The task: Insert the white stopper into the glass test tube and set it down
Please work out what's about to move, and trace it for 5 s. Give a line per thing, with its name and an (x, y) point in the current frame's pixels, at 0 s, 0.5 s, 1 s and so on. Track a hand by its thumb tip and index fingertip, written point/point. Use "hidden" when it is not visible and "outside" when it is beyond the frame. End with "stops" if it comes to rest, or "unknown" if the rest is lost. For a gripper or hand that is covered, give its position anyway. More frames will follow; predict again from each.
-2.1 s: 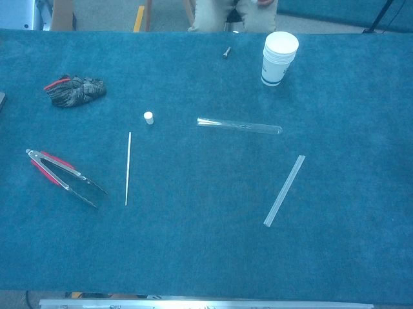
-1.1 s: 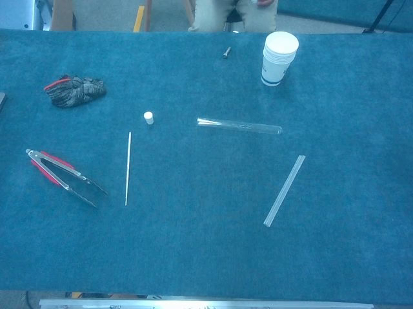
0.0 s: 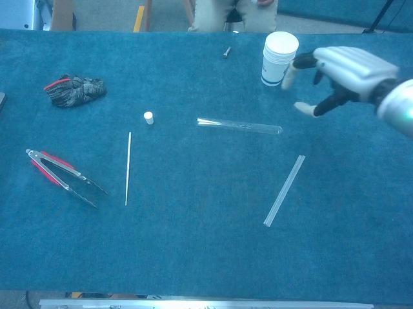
glass test tube: (239, 126) (239, 126) (239, 126) (239, 126) (239, 126) (239, 126) (238, 127) (237, 126) (238, 110) (255, 71) (281, 38)
right robot hand: (296, 105)/(285, 88) (263, 112)/(253, 97) (249, 126)/(240, 111) (241, 131)/(233, 119) (236, 131)/(228, 119) (235, 132)/(228, 121) (234, 132)/(228, 123) (232, 131)/(227, 122) (234, 115)/(229, 106) (255, 79)/(250, 66) (282, 47)/(278, 33)

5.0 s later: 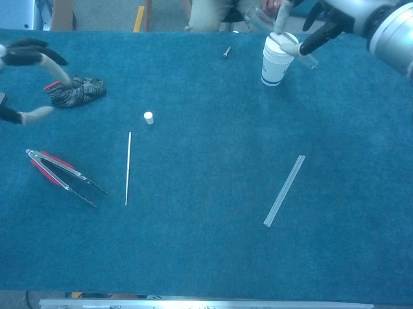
glass test tube: (281, 38) (304, 37) (316, 37) (324, 38) (327, 40) (326, 39) (327, 39) (329, 39) (308, 52) (270, 61) (233, 66)
white stopper: (148, 118) (148, 118) (148, 118) (148, 118) (148, 118) (148, 118) (147, 116) (144, 110) (114, 78) (86, 44) (77, 23)
left robot hand: (51, 110)/(69, 84) (109, 115)/(126, 94) (136, 118)/(150, 102) (147, 119)/(158, 106) (149, 121)/(157, 109) (148, 121)/(154, 111) (147, 119)/(151, 110) (144, 115)/(147, 106) (112, 83)/(118, 73) (84, 49)/(90, 39) (75, 29)/(81, 18)
right robot hand: (282, 47)/(278, 33) (305, 47)/(301, 33) (317, 48)/(312, 33) (324, 49)/(320, 34) (327, 49)/(323, 35) (326, 50)/(322, 36) (327, 49)/(323, 35) (329, 49)/(325, 35) (308, 61)/(305, 48) (270, 68)/(266, 56) (233, 73)/(230, 61)

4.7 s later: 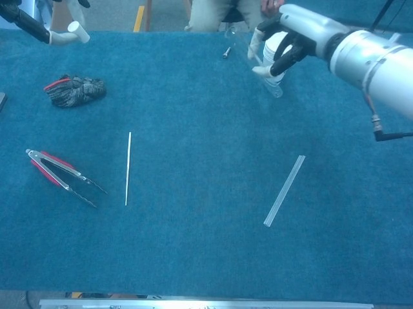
glass test tube: (254, 62) (219, 68) (200, 62) (179, 61) (164, 61) (153, 62) (145, 60) (142, 58) (140, 59) (142, 59) (169, 71)
white stopper: (78, 32) (77, 17) (72, 5) (85, 7) (96, 9) (103, 12) (106, 16) (109, 18) (112, 24) (111, 28) (132, 49)
left robot hand: (76, 37)/(83, 27) (75, 23)/(81, 12) (70, 8)/(75, 0) (83, 11)/(87, 1) (94, 12)/(99, 2) (102, 17)/(107, 5) (105, 21)/(110, 9) (108, 23)/(113, 12) (111, 28)/(116, 17) (106, 30)/(107, 8) (76, 29)/(79, 0)
right robot hand: (254, 70)/(250, 57) (219, 76)/(216, 64) (199, 70)/(197, 57) (178, 68)/(177, 56) (163, 68)/(162, 56) (150, 68)/(150, 56) (143, 67)/(143, 55) (141, 64)/(141, 53) (138, 65)/(138, 54) (140, 66)/(140, 54) (167, 76)/(166, 65)

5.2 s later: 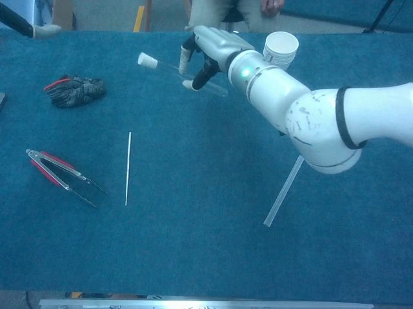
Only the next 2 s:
glass test tube: (186, 79) (206, 109) (203, 123) (200, 121) (198, 116)
white stopper: (147, 61) (166, 108) (163, 127) (160, 131) (159, 126)
left robot hand: (59, 28)/(65, 0) (28, 49)/(44, 10) (31, 62)/(48, 22) (27, 63)/(43, 24) outside
right robot hand: (184, 83)/(182, 72) (203, 115)/(199, 105) (200, 128)/(195, 116) (204, 118)/(192, 91) (226, 89)/(212, 50)

